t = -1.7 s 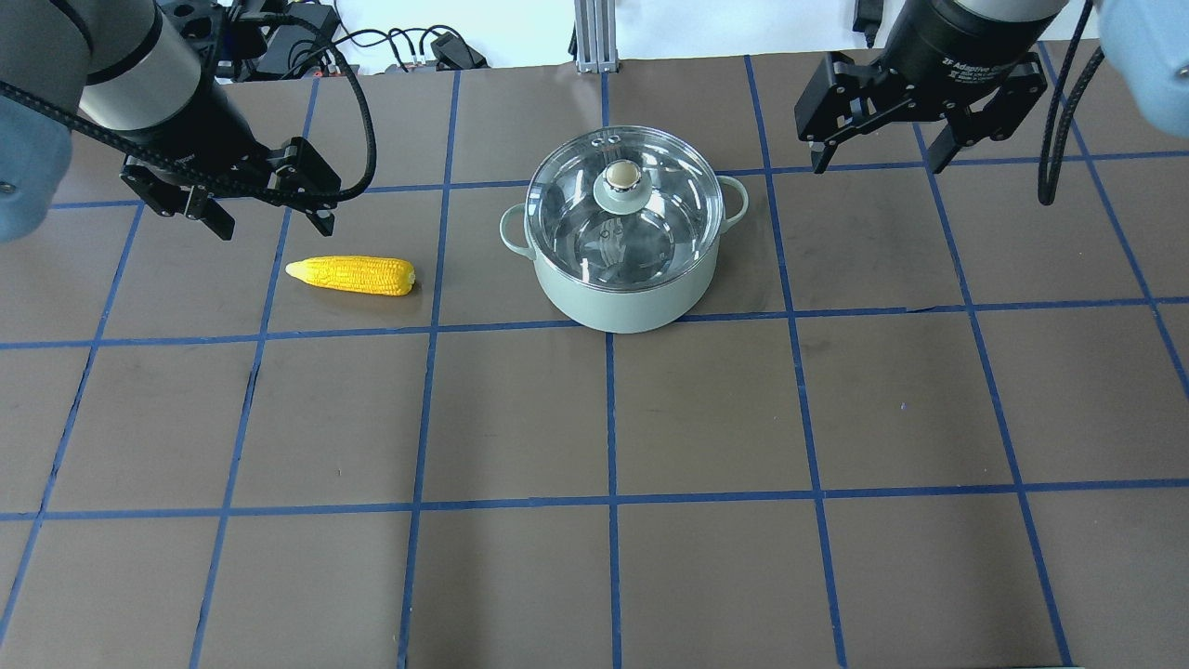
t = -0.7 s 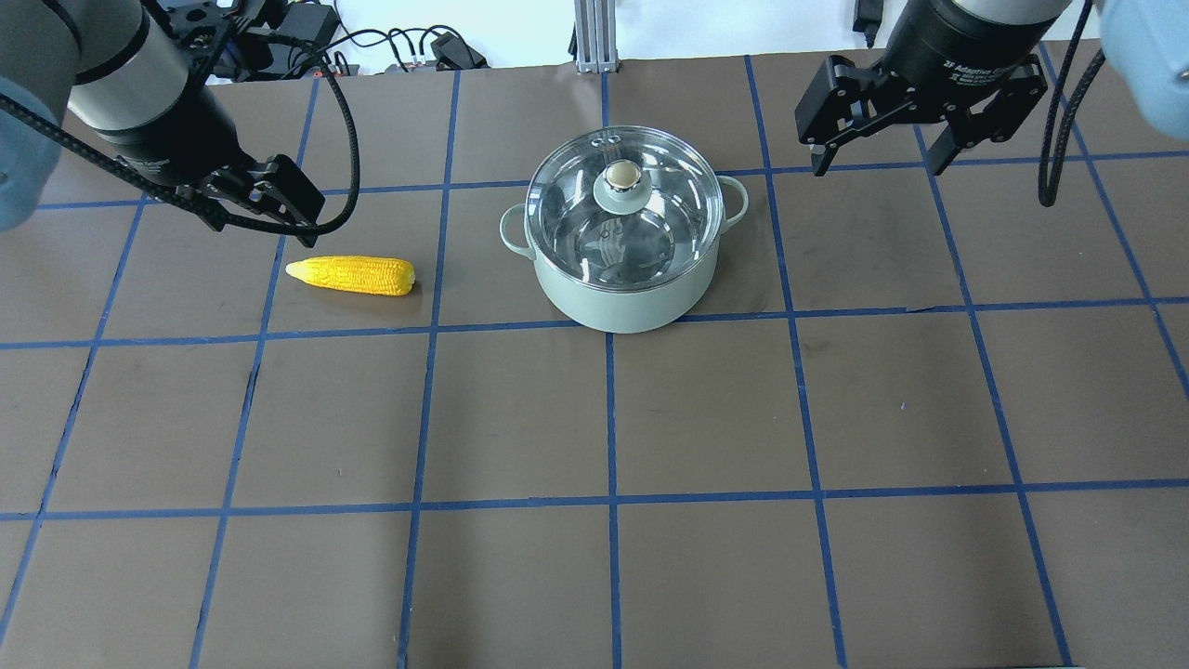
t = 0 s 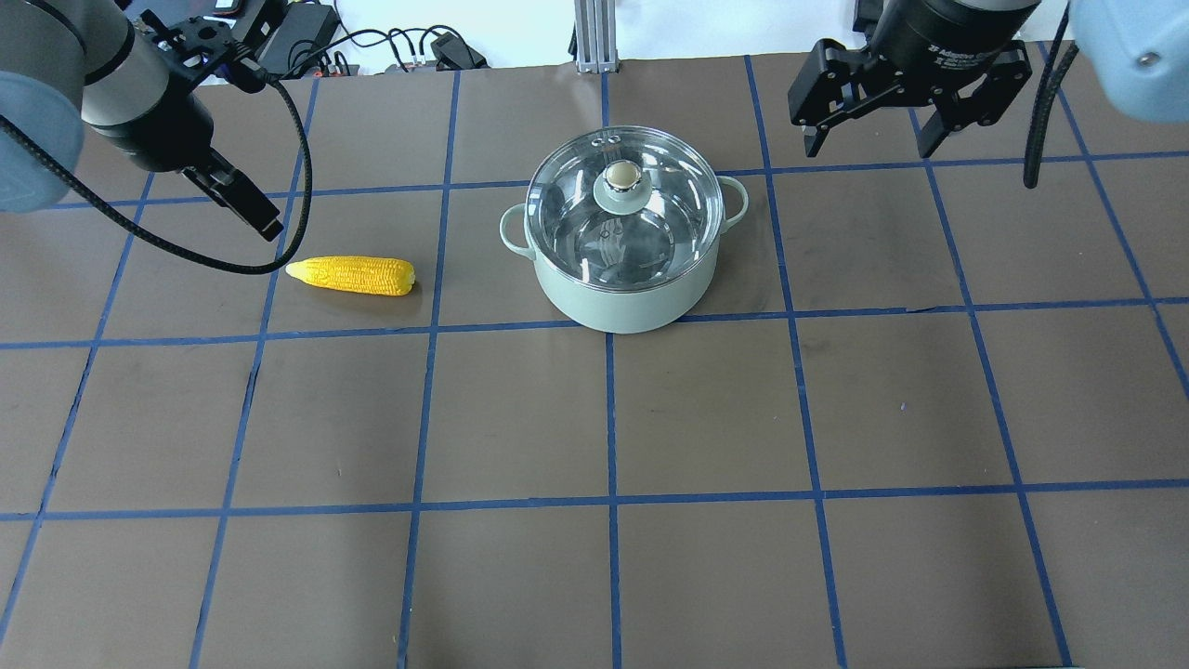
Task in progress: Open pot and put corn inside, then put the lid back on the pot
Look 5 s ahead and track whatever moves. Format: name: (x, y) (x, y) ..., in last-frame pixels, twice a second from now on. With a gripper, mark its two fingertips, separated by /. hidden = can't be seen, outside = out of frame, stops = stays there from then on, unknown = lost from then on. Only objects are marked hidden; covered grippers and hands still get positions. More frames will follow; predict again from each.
yellow corn cob: (353, 275) (353, 275) (353, 275) (353, 275) (353, 275) (353, 275) (347, 268) (321, 246) (323, 215) (419, 200) (507, 187)
glass pot lid: (624, 208) (624, 208) (624, 208) (624, 208) (624, 208) (624, 208) (624, 208) (622, 205) (644, 185) (773, 206) (813, 223)
robot's left gripper: (219, 192)/(275, 232) (267, 197)/(289, 251) (314, 211)/(318, 265) (334, 217)/(327, 270) (345, 233)/(337, 284) (353, 250)/(344, 298) (344, 265)/(340, 287) (320, 244)/(316, 268) (319, 217)/(320, 236) (404, 205)/(412, 224) (490, 187)/(504, 206)
robot's right gripper: (814, 149)/(918, 150) (756, 97)/(851, 97) (638, 106)/(721, 112) (594, 142)/(669, 150) (593, 165)/(665, 168) (592, 172)/(663, 171) (598, 179)/(656, 178) (606, 175)/(645, 174) (623, 148)/(666, 146) (752, 152)/(803, 150) (793, 189)/(846, 185)

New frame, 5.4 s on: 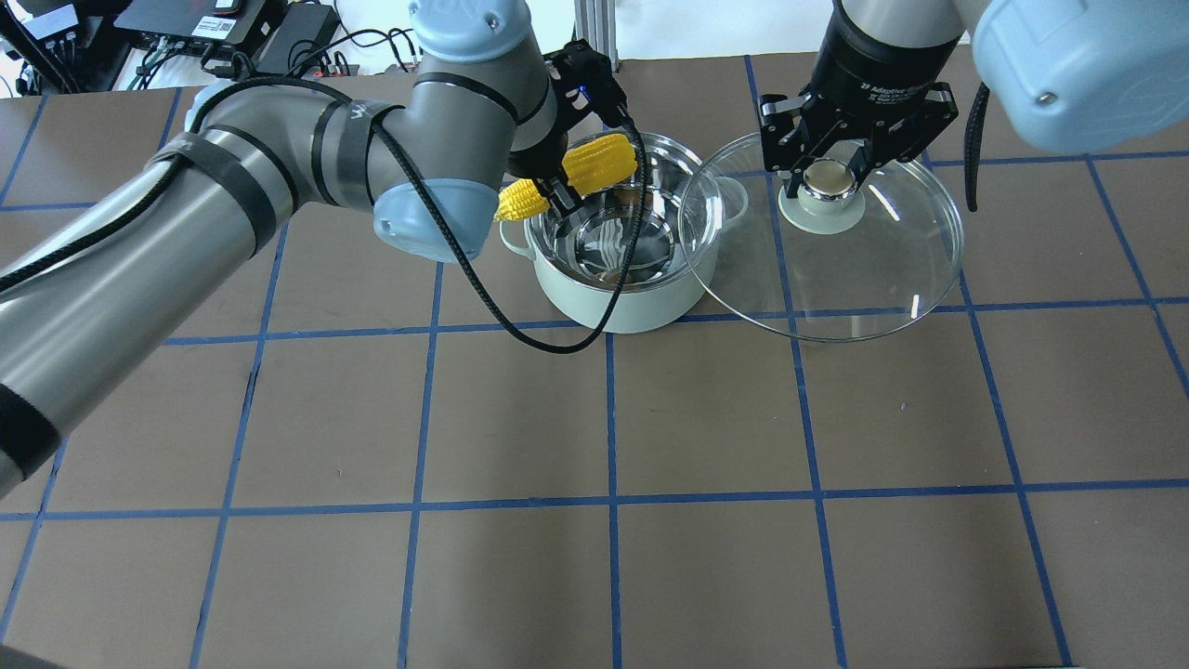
yellow corn cob: (567, 178) (619, 184) (623, 200) (626, 220) (628, 233) stops
glass pot lid: (821, 234) (821, 230) (825, 228) (829, 226) (832, 217) (831, 196) (727, 174) (626, 199) (617, 202) stops
robot's left gripper: (544, 186)/(557, 204) (601, 186)/(611, 206) (608, 200)/(616, 220) (603, 190)/(619, 227) (590, 147)/(620, 209) (466, 98)/(512, 156) (348, 104)/(419, 142) (295, 164)/(382, 179) (294, 194)/(382, 202) (286, 212)/(376, 213) (268, 222)/(360, 219)
robot's right gripper: (793, 190)/(847, 186) (793, 187)/(847, 183) (796, 185)/(849, 181) (797, 185)/(851, 181) (810, 181)/(863, 177) (808, 156)/(860, 153) (694, 136)/(741, 135) (607, 163)/(647, 168) (602, 170)/(641, 175) stops

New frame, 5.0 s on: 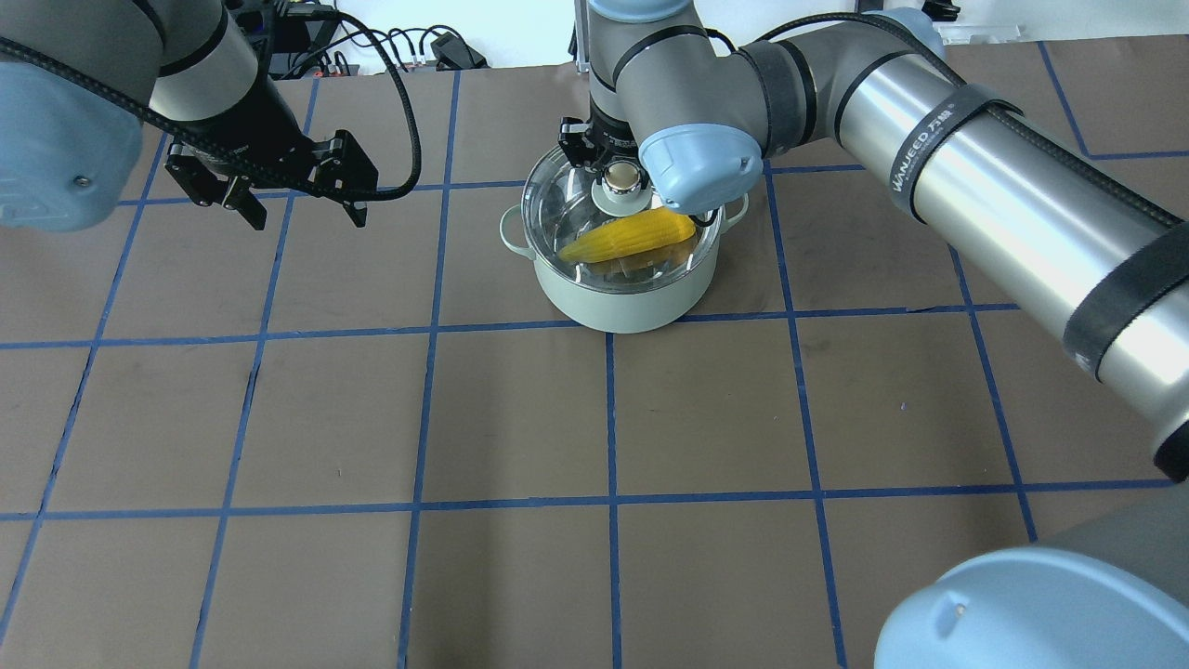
robot's left gripper: (268, 222)/(360, 219) (273, 239)/(362, 234) (275, 243)/(364, 239) (275, 244)/(364, 240) (278, 252)/(366, 248) (278, 254)/(366, 250) (278, 254)/(366, 251) (279, 255)/(367, 252) (279, 256)/(366, 252) (280, 248)/(368, 243) (252, 237)/(341, 228)
robot's right gripper: (607, 178)/(645, 182) (608, 178)/(646, 182) (606, 170)/(644, 174) (611, 169)/(649, 172) (611, 171)/(649, 175) (609, 176)/(647, 179) (607, 179)/(645, 182) (608, 181)/(646, 183) (598, 179)/(655, 181) (593, 171)/(659, 173) (606, 149)/(684, 151)

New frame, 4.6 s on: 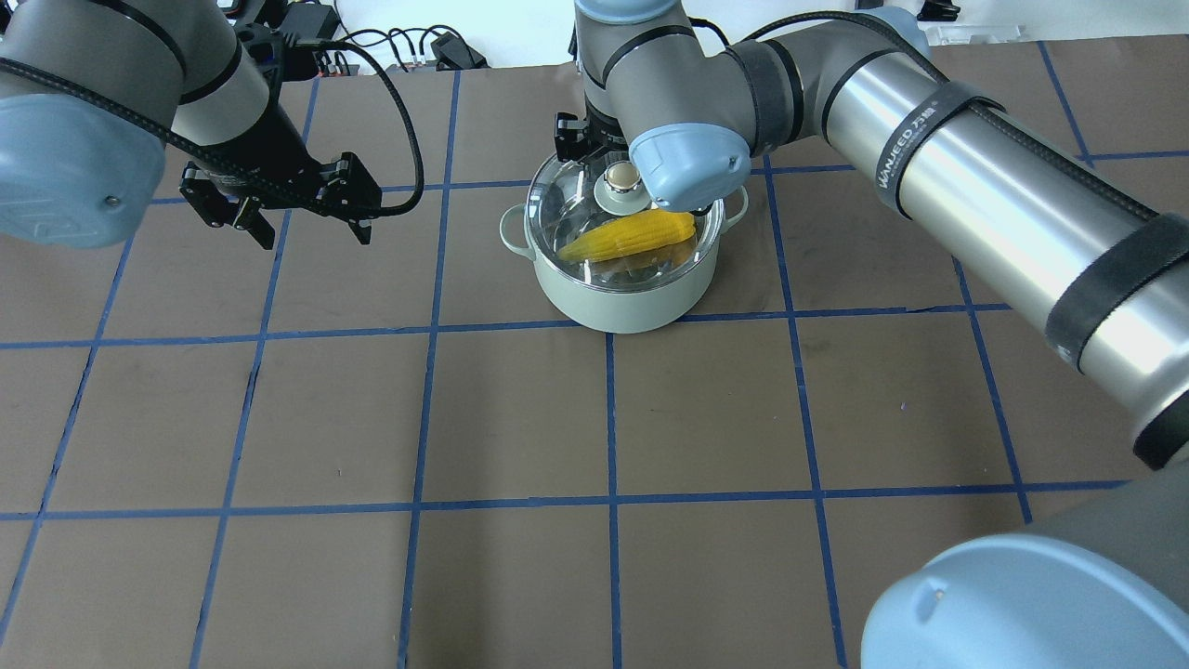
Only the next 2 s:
robot's left gripper: (276, 242)/(365, 237) (251, 238)/(340, 228) stops
robot's right gripper: (594, 170)/(660, 172) (624, 142)/(705, 144) (749, 158)/(849, 154) (794, 198)/(902, 192) (791, 202)/(899, 197)

